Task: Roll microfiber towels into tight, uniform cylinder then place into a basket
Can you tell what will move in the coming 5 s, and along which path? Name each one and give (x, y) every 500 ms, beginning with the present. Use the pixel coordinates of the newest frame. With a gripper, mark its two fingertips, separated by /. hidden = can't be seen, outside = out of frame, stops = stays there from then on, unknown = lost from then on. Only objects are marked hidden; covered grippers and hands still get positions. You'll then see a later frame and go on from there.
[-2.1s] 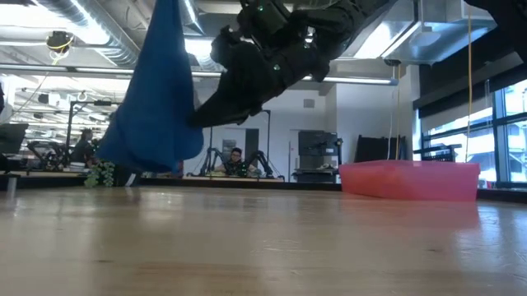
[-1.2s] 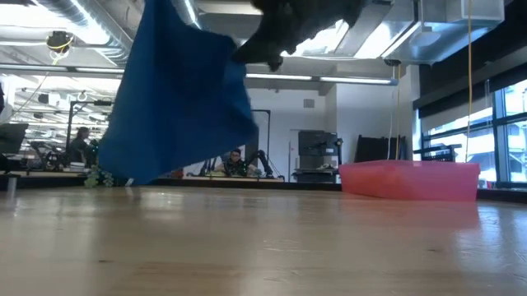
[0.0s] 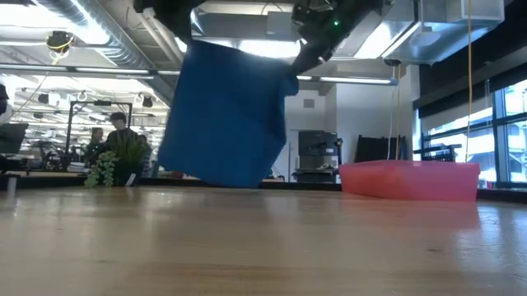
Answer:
blue microfiber towel: (228, 116) (247, 127) (256, 136) (260, 148) (254, 160) (248, 173) (256, 182) (252, 191) (255, 194) (256, 195) (248, 196)
robot's left gripper: (191, 43)/(191, 43) (196, 52)/(196, 52) (181, 67)/(181, 67) (166, 93)/(166, 93) (140, 120)/(140, 120) (147, 150)/(147, 150) (165, 165)/(165, 165) (165, 169)/(165, 169) (165, 169)/(173, 170) (167, 189)/(175, 190) (171, 200)/(178, 200)
robot's right gripper: (288, 76)/(288, 76) (311, 92)/(311, 92) (349, 107)/(349, 108) (359, 127)/(358, 127) (338, 131)/(337, 131) (323, 158)/(323, 158) (319, 163)/(319, 163) (312, 161)/(310, 161) (315, 158)/(310, 160) (324, 185)/(316, 189) (307, 195)/(303, 195)

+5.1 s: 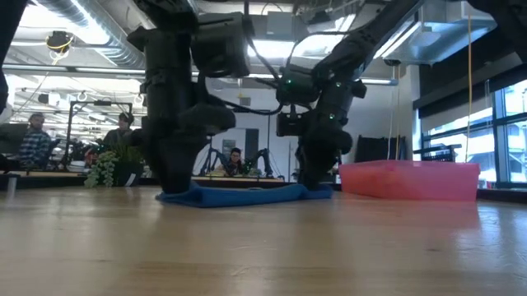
blue microfiber towel: (245, 196) (243, 196) (240, 196) (239, 196) (238, 195) (238, 195) (238, 195) (238, 195) (238, 196) (242, 188) (247, 181)
robot's left gripper: (174, 201)/(181, 201) (171, 165)/(177, 165) (148, 192)/(155, 193) (158, 200)/(165, 200) (166, 189)/(172, 188) (173, 116)/(180, 113) (171, 103)/(177, 99) stops
robot's right gripper: (303, 193)/(300, 193) (311, 167)/(307, 171) (312, 194)/(309, 197) (296, 189)/(295, 190) (299, 178)/(299, 179) (305, 137)/(292, 138) (291, 167)/(273, 164) (281, 197)/(264, 191) (273, 203)/(272, 203) (264, 180)/(264, 180) (266, 163)/(266, 163)

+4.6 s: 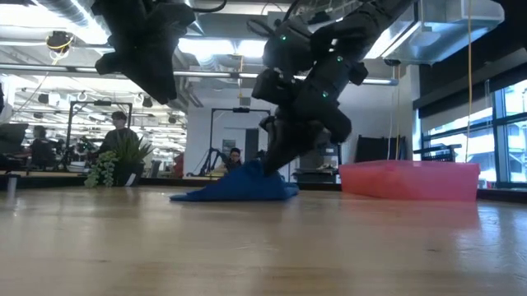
blue microfiber towel: (243, 186) (248, 180) (259, 183) (267, 186) (267, 188) (266, 189) (263, 191) (261, 192) stops
robot's left gripper: (167, 103)/(174, 100) (168, 103)/(174, 100) (168, 103)/(174, 100) (168, 103)/(174, 100) (168, 103)/(175, 100) (170, 102)/(176, 100) (170, 102)/(176, 100) (170, 103)/(176, 100) (172, 103)/(177, 101) (175, 102)/(179, 100) (194, 92)/(198, 88)
robot's right gripper: (264, 174)/(264, 174) (269, 164)/(269, 164) (285, 172)/(285, 172) (289, 174)/(290, 174) (291, 170)/(298, 170) (287, 177)/(296, 181) (299, 191)/(305, 198) (297, 143)/(300, 153) (309, 135)/(297, 142) (303, 191)/(289, 188) (299, 202)/(292, 197)

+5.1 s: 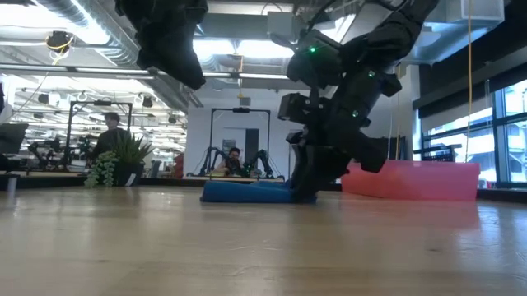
blue microfiber towel: (259, 192) (257, 192) (256, 192) (256, 192) (256, 190) (256, 179) (261, 176) (264, 176) (266, 176) (271, 179) (276, 181)
robot's left gripper: (199, 88)/(203, 85) (201, 87)/(205, 83) (201, 106)/(205, 102) (200, 107)/(203, 103) (199, 109)/(205, 102) (199, 109)/(205, 102) (199, 110)/(203, 104) (215, 107)/(218, 101) (238, 150)/(242, 152) (246, 165)/(250, 168) (250, 183)/(254, 186)
robot's right gripper: (297, 201)/(292, 198) (294, 199)/(293, 199) (291, 198)/(291, 198) (291, 198)/(291, 198) (293, 197)/(292, 197) (289, 165)/(288, 165) (285, 155)/(285, 155) (286, 158)/(286, 159) stops

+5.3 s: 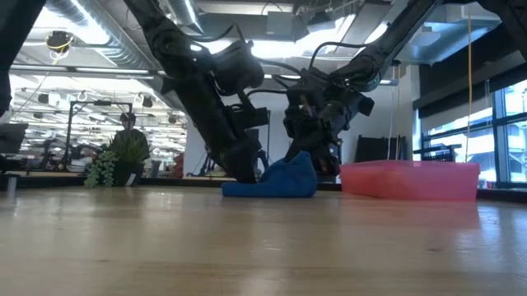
blue microfiber towel: (277, 181) (278, 182) (279, 182) (278, 183) (276, 186) (270, 189) stops
robot's left gripper: (252, 186)/(256, 190) (252, 188)/(256, 191) (249, 193)/(253, 196) (248, 194)/(252, 197) (247, 195)/(252, 197) (247, 194)/(251, 196) (245, 156)/(249, 155) (239, 192)/(242, 194) (237, 195)/(240, 197) stops
robot's right gripper: (287, 161)/(288, 163) (284, 160)/(288, 170) (291, 131)/(292, 144) (299, 137)/(291, 146) (292, 160)/(289, 166) (300, 192)/(296, 197) (299, 194)/(296, 198) (297, 192)/(294, 197) (310, 163)/(303, 166) (310, 187)/(301, 183) (314, 200)/(308, 195)

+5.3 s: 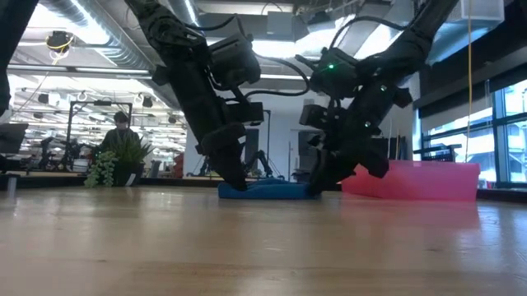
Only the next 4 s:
robot's left gripper: (237, 196)/(240, 198) (238, 196)/(240, 198) (243, 196)/(243, 198) (242, 193)/(242, 195) (255, 168)/(257, 170) (249, 169)/(251, 173) (246, 184)/(247, 187) (252, 165)/(252, 165) (252, 157)/(252, 157)
robot's right gripper: (311, 197)/(311, 197) (306, 167)/(306, 168) (299, 163)/(299, 164) (296, 167)/(297, 168) (296, 168)/(297, 169) (296, 167)/(296, 168) (295, 167)/(295, 168) (303, 173)/(303, 174) (306, 177)/(307, 178)

